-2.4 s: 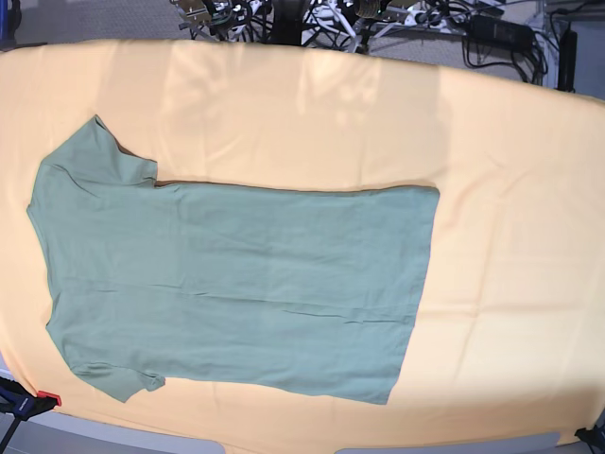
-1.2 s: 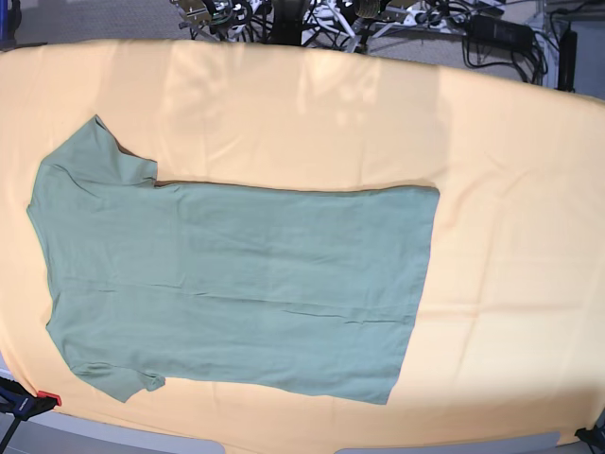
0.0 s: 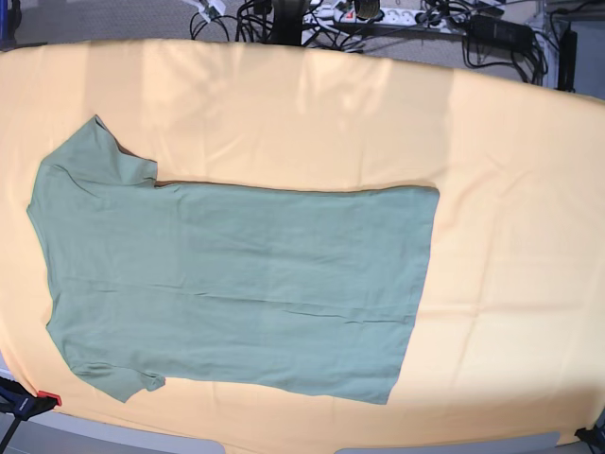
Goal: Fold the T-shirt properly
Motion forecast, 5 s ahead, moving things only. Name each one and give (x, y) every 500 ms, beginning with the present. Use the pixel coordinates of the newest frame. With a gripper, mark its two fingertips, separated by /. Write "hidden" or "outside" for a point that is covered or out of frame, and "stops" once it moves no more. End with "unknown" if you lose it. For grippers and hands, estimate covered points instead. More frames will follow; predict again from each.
robot's left gripper: outside outside outside (447, 25)/(446, 25) (460, 80)/(460, 80) (472, 143)/(472, 142) (462, 191)/(451, 158) (443, 209)/(440, 179) (408, 223)/(409, 208) (411, 217)/(411, 214) (411, 216)/(411, 214)
robot's right gripper: outside outside outside outside (130, 23)/(128, 24) (82, 56)/(80, 57) (82, 113)/(80, 114) (94, 103)/(71, 118) (96, 102)/(73, 118) (105, 140)/(76, 159) (81, 155)/(55, 171)

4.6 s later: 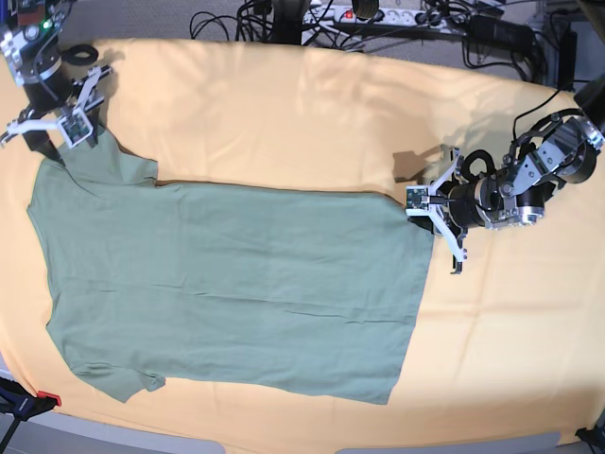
green T-shirt: (225, 279) (225, 279) (225, 279) (225, 278) (227, 276) (230, 245) (234, 206) (241, 161) (240, 162) (240, 173) (239, 181)
robot's left gripper: (411, 217)/(411, 214) (411, 217)/(411, 214) (411, 217)/(411, 214) (411, 217)/(411, 214) (413, 219)/(413, 216) (430, 185)/(430, 182) (437, 121)/(438, 118) (455, 67)/(456, 64) (426, 88)/(426, 85) (426, 142)/(426, 139) (424, 158)/(424, 155)
robot's right gripper: (93, 151)/(65, 168) (79, 156)/(54, 171) (68, 161)/(43, 172) (65, 163)/(64, 164) (57, 170)/(55, 171) (54, 133)/(52, 135) (40, 89)/(39, 91) (47, 45)/(45, 47) (57, 72)/(55, 74) (57, 117)/(55, 119) (59, 139)/(57, 140)

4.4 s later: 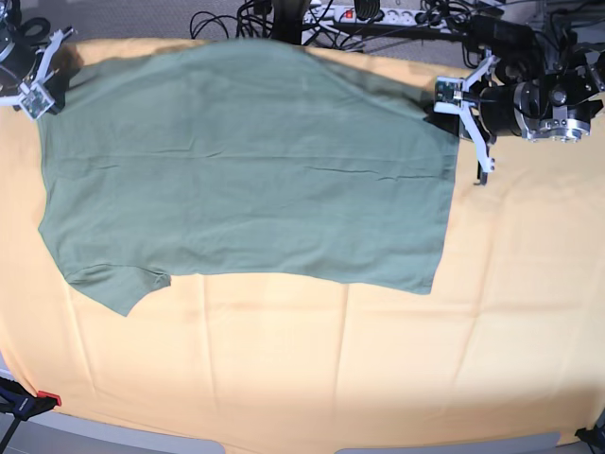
green T-shirt: (240, 171) (239, 179) (238, 188) stops
robot's left gripper: (425, 127)/(425, 124) (425, 157)/(425, 154) (426, 165)/(426, 162) (429, 183)/(426, 161) (439, 199)/(433, 160) (442, 155)/(444, 115) (441, 155)/(444, 115) (444, 123)/(454, 85) (440, 141)/(448, 104) (441, 132)/(441, 129) (435, 147)/(439, 126)
robot's right gripper: (55, 113)/(53, 115) (59, 140)/(57, 141) (56, 142)/(54, 143) (60, 139)/(58, 141) (88, 130)/(59, 156) (70, 92)/(45, 119) (55, 97)/(42, 109) (45, 103)/(44, 105) (45, 103)/(43, 105) (45, 103)/(44, 105) (48, 108)/(46, 110)

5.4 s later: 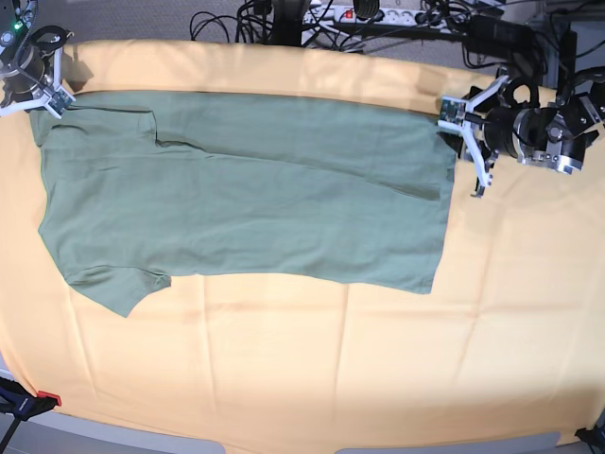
green T-shirt: (237, 191) (237, 191) (237, 191) (231, 171) (232, 155) (231, 152) stops
robot's left gripper: (439, 133)/(444, 114) (443, 130)/(448, 106) (443, 151)/(444, 148) (449, 114)/(449, 112) (455, 87)/(456, 85) (451, 98)/(459, 64) (460, 154)/(459, 115) (493, 270)/(477, 250) (449, 249)/(432, 239) (412, 242)/(397, 232) (420, 259)/(410, 251)
robot's right gripper: (48, 108)/(46, 110) (46, 110)/(44, 112) (46, 108)/(44, 110) (40, 74)/(39, 76) (36, 66)/(35, 68) (41, 57)/(25, 84) (45, 91)/(27, 119) outside outside outside (2, 137)/outside

